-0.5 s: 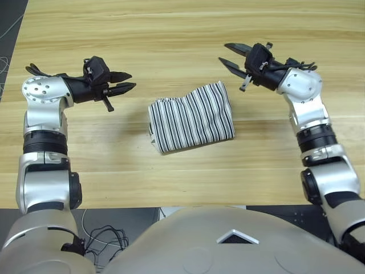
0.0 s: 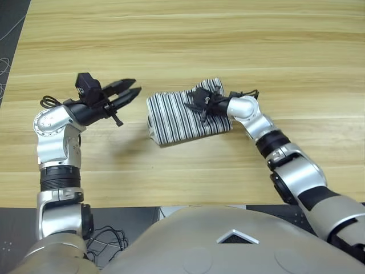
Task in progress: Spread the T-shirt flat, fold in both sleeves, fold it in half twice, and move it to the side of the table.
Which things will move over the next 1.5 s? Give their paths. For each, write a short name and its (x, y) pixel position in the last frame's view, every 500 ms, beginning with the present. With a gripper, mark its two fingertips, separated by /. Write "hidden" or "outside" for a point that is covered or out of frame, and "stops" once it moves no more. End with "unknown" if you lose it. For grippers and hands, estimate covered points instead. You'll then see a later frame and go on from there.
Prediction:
folded striped T-shirt: (190, 114) (291, 87) (342, 91) (341, 92)
left gripper: (136, 80)/(141, 88) (120, 54)/(128, 58) (121, 30)/(131, 32) (156, 24)/(166, 28)
right gripper: (187, 94)/(184, 104) (258, 72)/(257, 76) outside (265, 84)/(254, 90)

